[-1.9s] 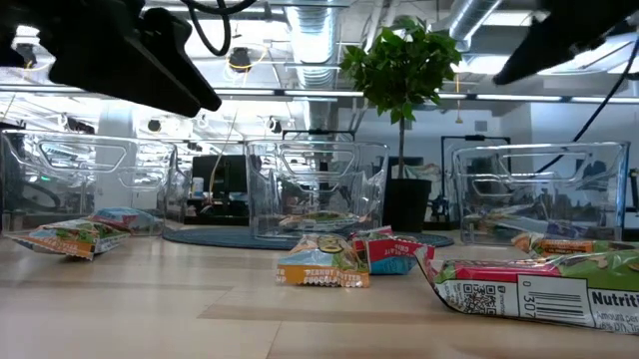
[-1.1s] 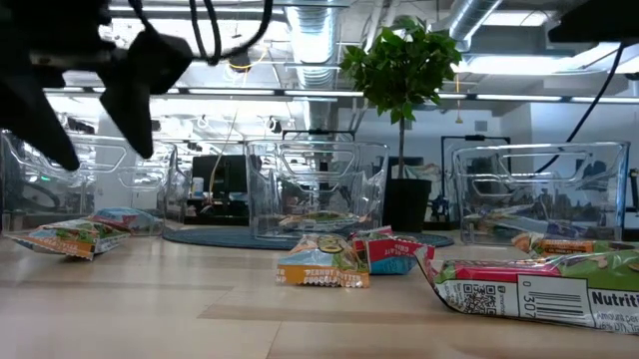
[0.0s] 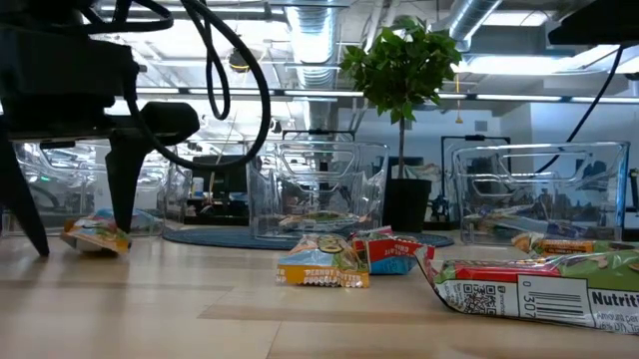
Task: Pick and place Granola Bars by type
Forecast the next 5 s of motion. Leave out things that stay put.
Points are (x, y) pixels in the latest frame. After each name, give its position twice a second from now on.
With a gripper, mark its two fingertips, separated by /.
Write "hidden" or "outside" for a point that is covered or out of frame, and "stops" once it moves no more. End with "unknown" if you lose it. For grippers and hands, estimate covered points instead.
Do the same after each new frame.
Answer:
blue and orange granola bar: (95, 237) (97, 237) (92, 237) (76, 238) (110, 242) (110, 242) (110, 242) (110, 242) (110, 242) (113, 241) (133, 237)
robot's left gripper: (122, 238)/(46, 257) (111, 243)/(42, 257) (104, 248)/(48, 258) (110, 248)/(80, 253) (169, 172)/(139, 167) (163, 164)/(128, 157) (150, 229)/(82, 233) (132, 258)/(63, 269) (130, 259)/(91, 267) (125, 260)/(99, 266) (140, 254)/(117, 260)
robot's right gripper: (564, 28)/(551, 39) (562, 29)/(550, 40) (563, 29)/(550, 40) (563, 29)/(550, 40) (563, 29)/(550, 40) (566, 32)/(552, 43) (559, 36)/(546, 46) (558, 39)/(546, 50) (553, 45)/(541, 55) stops

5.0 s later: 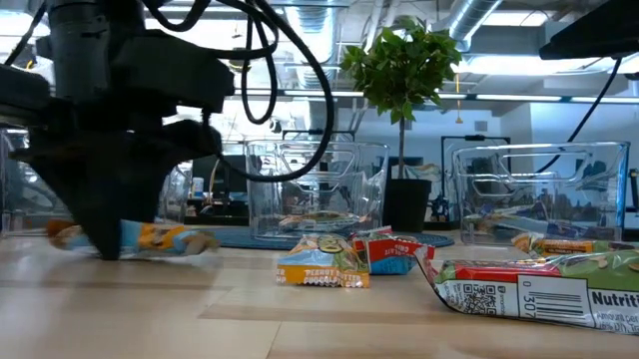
blue and orange granola bar: (133, 237) (168, 189) (241, 115) (304, 103) (318, 134) (323, 176) (323, 212) stops
robot's left gripper: (140, 254)/(117, 260) (163, 224)/(140, 228) (258, 117)/(245, 123) (305, 105)/(300, 113) (319, 143)/(317, 147) (323, 150)/(321, 153) (307, 141)/(304, 146) (283, 79)/(265, 77) (206, 37)/(190, 42) (182, 24)/(161, 14) (168, 32)/(142, 25)
robot's right gripper: (553, 45)/(542, 55) (553, 45)/(542, 55) (553, 45)/(542, 55) (553, 46)/(542, 55) (553, 47)/(542, 56) (553, 47)/(542, 56) (553, 47)/(542, 56) (556, 59)/(543, 68) (526, 92)/(520, 95) (540, 91)/(523, 105) (557, 93)/(533, 112)

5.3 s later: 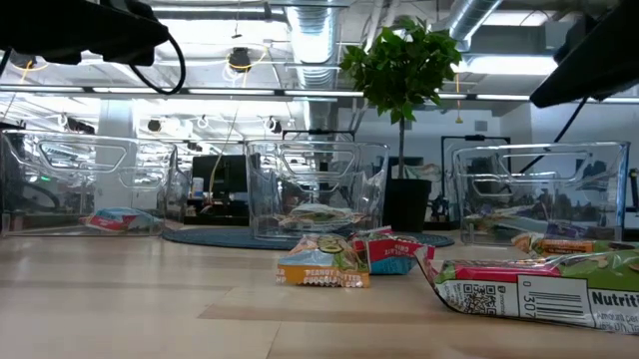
green and orange granola bar: (579, 247) (579, 247) (579, 247) (579, 247) (579, 247) (579, 247) (579, 247) (580, 247) (583, 247) (578, 241) (524, 187)
robot's right gripper: (555, 83)/(535, 102) (587, 38)/(544, 79) (593, 132)/(511, 181) (504, 160)/(460, 193) (614, 147)/(518, 194) (583, 233)/(542, 233) (577, 200)/(556, 194) (627, 257)/(607, 240) outside/(630, 261) outside (571, 207)/(558, 205)

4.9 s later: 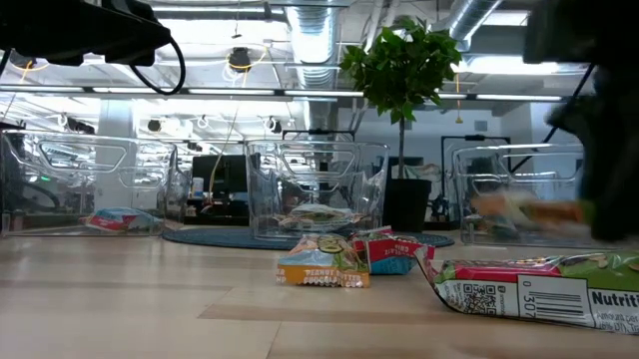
green and orange granola bar: (555, 215) (399, 74) (333, 110) (330, 147) (326, 185) (323, 207) (323, 207) (323, 207) (323, 207) (323, 207) hidden
robot's left gripper: (169, 33)/(143, 29) (169, 34)/(144, 29) (168, 38)/(143, 34) (168, 39)/(143, 35) (169, 37)/(143, 34) outside outside (528, 146)/(514, 148) (589, 173)/(597, 173) (533, 243)/(523, 277) (488, 286)/(464, 323)
robot's right gripper: (602, 238)/(588, 234) (391, 85)/(391, 83) (325, 111)/(330, 111) (323, 131)/(329, 132) (308, 123)/(325, 126) (339, 54)/(346, 57) (463, 6)/(463, 11) (574, 41)/(560, 46) (577, 42)/(566, 48) stops

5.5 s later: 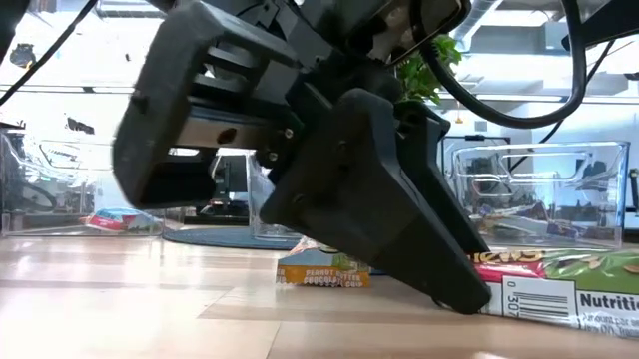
green and red granola bar: (543, 288) (557, 238) (552, 187) (415, 98) (310, 48) (228, 42) (163, 104) (138, 139) (142, 139) (143, 149) (136, 159)
robot's left gripper: (487, 284)/(475, 306) (533, 232)/(526, 249) (472, 173)/(461, 187) (356, 95)/(339, 98) (240, 14)/(227, 12) (195, 26)/(189, 28) (129, 91)/(129, 96) (110, 128)/(113, 133) (117, 129)/(121, 133) (130, 131)/(137, 136) (111, 150)/(116, 158)
robot's right gripper: (576, 41)/(566, 48) (582, 48)/(570, 54) (583, 50)/(572, 56) (584, 49)/(573, 55) (585, 49)/(574, 56) (585, 49)/(574, 56) (547, 63)/(544, 68) (530, 73)/(530, 75) (533, 76)/(533, 79) (538, 81)/(537, 83) (541, 80)/(539, 82)

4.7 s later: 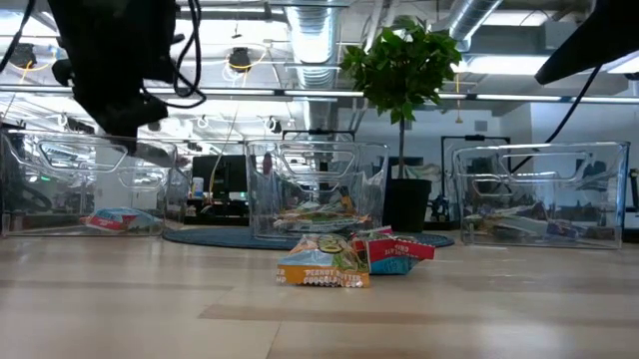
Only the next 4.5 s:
green and red granola bar: (144, 153) (134, 161) (135, 161) (136, 162) (126, 211) stops
robot's left gripper: (122, 143)/(129, 149) (111, 151)/(116, 159) (114, 151)/(120, 158) (116, 150)/(120, 158) (115, 149)/(123, 160) (128, 141)/(135, 153) (212, 115)/(212, 114) (223, 74)/(209, 64) (161, 120)/(156, 126) (157, 84)/(150, 92)
robot's right gripper: (541, 80)/(539, 82) (541, 80)/(539, 82) (541, 79)/(539, 82) (540, 79)/(538, 82) (540, 79)/(538, 81) (540, 79)/(538, 81) (539, 77)/(537, 80) (513, 88)/(508, 90) (405, 122)/(411, 134) (371, 113)/(373, 132)

